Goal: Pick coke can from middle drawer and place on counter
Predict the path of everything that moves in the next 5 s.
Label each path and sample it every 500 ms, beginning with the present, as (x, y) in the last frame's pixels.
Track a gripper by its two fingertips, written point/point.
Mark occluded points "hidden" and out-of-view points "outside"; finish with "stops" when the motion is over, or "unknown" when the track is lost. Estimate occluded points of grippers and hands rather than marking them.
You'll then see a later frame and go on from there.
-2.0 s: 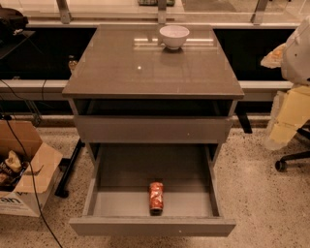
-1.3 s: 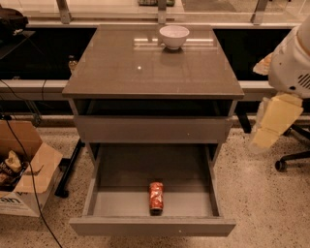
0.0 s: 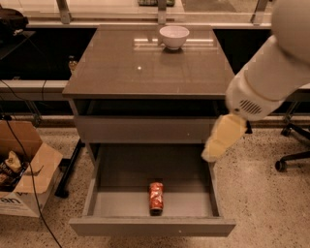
robot gripper with yellow fingers: (207, 159)/(236, 91) (181, 165)/(212, 115) (160, 172)/(195, 137) (154, 174)/(189, 147) (149, 174)/(186, 152) (143, 173)/(182, 158) (140, 172)/(180, 162) (138, 175)/(180, 169) (137, 178)/(179, 177) (136, 179)/(178, 178) (135, 180)/(177, 181)

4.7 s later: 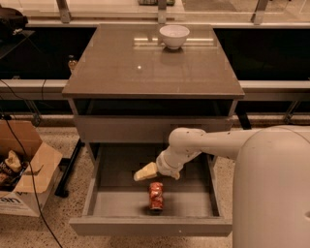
red coke can: (156, 196) (156, 196) (156, 196) (156, 196) (157, 196) (158, 196) (157, 193) (156, 188) (155, 184) (156, 180) (158, 175)
robot gripper with yellow fingers: (135, 179)/(177, 179) (135, 180)/(177, 182) (135, 182)/(177, 186) (137, 184)/(176, 189) (143, 186)/(172, 190) (149, 188)/(169, 192) (150, 186)/(166, 190) (149, 182)/(164, 185) (148, 178)/(162, 181) (148, 175)/(160, 176) (150, 170)/(159, 168)

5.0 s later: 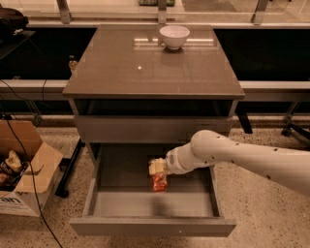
red coke can: (158, 175) (164, 166) (175, 151) (189, 133) (194, 125) (194, 120) (192, 108) (189, 84) (184, 65) (180, 54) (177, 51)
robot gripper with yellow fingers: (150, 170)/(159, 168) (155, 162)/(164, 157) (167, 149)/(176, 143) (182, 133)/(191, 124) (187, 126)/(195, 116) (187, 121)/(195, 111) (185, 110)/(193, 100) (181, 86)/(191, 76) (176, 68)/(186, 57) (172, 56)/(182, 47) (169, 53)/(179, 44)

